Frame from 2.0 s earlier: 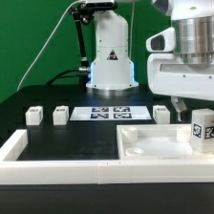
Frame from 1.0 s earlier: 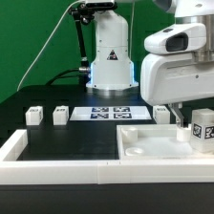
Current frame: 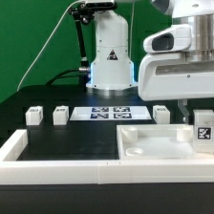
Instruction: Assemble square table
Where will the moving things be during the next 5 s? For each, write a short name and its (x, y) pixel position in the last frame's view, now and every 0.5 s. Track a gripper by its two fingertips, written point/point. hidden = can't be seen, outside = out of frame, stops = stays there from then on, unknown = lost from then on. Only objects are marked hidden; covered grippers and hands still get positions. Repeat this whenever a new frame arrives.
gripper: (195, 124)/(212, 123) (196, 123)/(212, 126) (198, 123)/(211, 127) (188, 122)/outside (185, 125)/outside (187, 126)/outside (195, 125)/(212, 123) (195, 125)/(212, 124) (197, 124)/(212, 127) (200, 123)/(212, 128) (189, 122)/outside

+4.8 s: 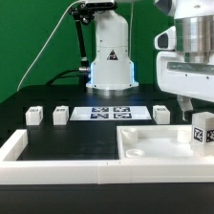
gripper: (194, 122)/outside (184, 125)/outside (184, 126)/outside (192, 126)/outside (197, 126)/outside (197, 124)/outside (199, 124)/(212, 128) (190, 123)/outside (186, 125)/outside (185, 127)/outside (191, 127)/outside

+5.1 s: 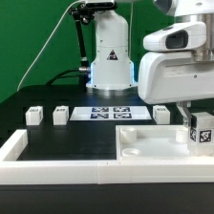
white table leg: (202, 136) (202, 136) (199, 136) (195, 135) stops
gripper: (195, 126)/(211, 124) (195, 126)/(212, 125) (192, 125)/(211, 126) (185, 123)/(207, 126) (178, 99)/outside (175, 97)/outside (172, 100)/(212, 99) (162, 98)/(200, 95) (168, 102)/(205, 99) (164, 103)/(200, 100) (157, 103)/(189, 101)

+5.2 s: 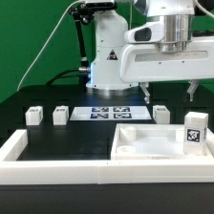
white table leg: (161, 114) (161, 114) (161, 114) (161, 114) (161, 114) (161, 114) (161, 114) (161, 114) (161, 114) (160, 113) (158, 104)
gripper: (153, 103)/(185, 101) (150, 103)/(180, 101) (149, 106)/(176, 105) (147, 106)/(174, 105) (146, 107)/(173, 105) (148, 105)/(174, 104) (146, 109)/(172, 108) (148, 112)/(174, 112) (151, 112)/(168, 113) (154, 113)/(165, 113) (150, 95)/(161, 95)

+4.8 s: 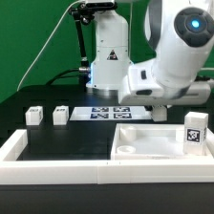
white table leg: (159, 111) (156, 94) (154, 92) (155, 87) (151, 91) (149, 89) (147, 91) (142, 96) (136, 98) (129, 100) (117, 102)
gripper: (151, 108)/(163, 108) (147, 85)/(159, 85) (146, 91)/(158, 90) (147, 84)/(161, 83) (144, 88)/(158, 88) (139, 86)/(154, 86) (138, 88)/(153, 87) (131, 94)/(148, 93) (124, 94)/(141, 95) (116, 96)/(134, 96) (102, 97)/(120, 98)

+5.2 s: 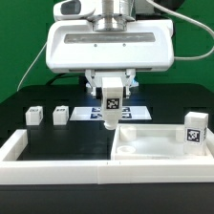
white square tabletop: (161, 144) (161, 144) (161, 144) (161, 144) (161, 144) (160, 144) (158, 144) stops
white table leg: (112, 102) (114, 109) (128, 117) (125, 116) (126, 121) (128, 125) (127, 128) (127, 130) (126, 130) (123, 130) (120, 130)
gripper: (101, 98)/(119, 98) (105, 107)/(124, 107) (116, 113)/(134, 113) (114, 113)/(132, 113) (116, 114)/(134, 114) (117, 122)/(135, 122) (116, 125)/(133, 125) (116, 127)/(133, 128) (112, 128)/(136, 129) (99, 123)/(137, 125) (97, 122)/(136, 124)

